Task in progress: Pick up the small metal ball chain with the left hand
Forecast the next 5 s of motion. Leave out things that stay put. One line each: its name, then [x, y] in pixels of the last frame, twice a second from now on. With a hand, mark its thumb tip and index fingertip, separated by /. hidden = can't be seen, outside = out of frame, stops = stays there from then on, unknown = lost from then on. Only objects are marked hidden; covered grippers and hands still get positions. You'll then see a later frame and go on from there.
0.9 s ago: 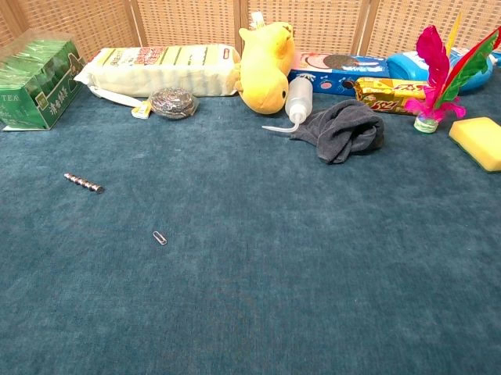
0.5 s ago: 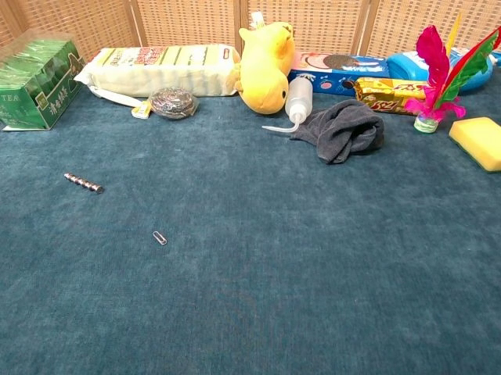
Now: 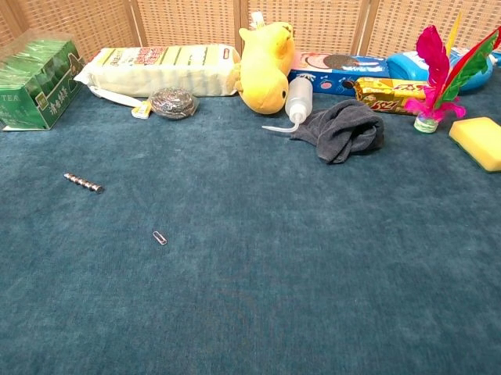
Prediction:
small metal ball chain: [84, 183] [84, 183] [84, 183] [84, 183] [84, 183] [84, 183] [84, 183] [84, 183] [80, 183] [75, 169] [79, 149]
left robot hand: outside [16, 168]/[38, 145] [41, 175]/[58, 157] [52, 178]/[65, 162] [60, 181]/[73, 166] [67, 183]/[78, 169] [69, 183]/[77, 171] [68, 182]/[74, 174] [66, 179]/[71, 172] [61, 159]/[66, 152] [64, 135]/[70, 128]

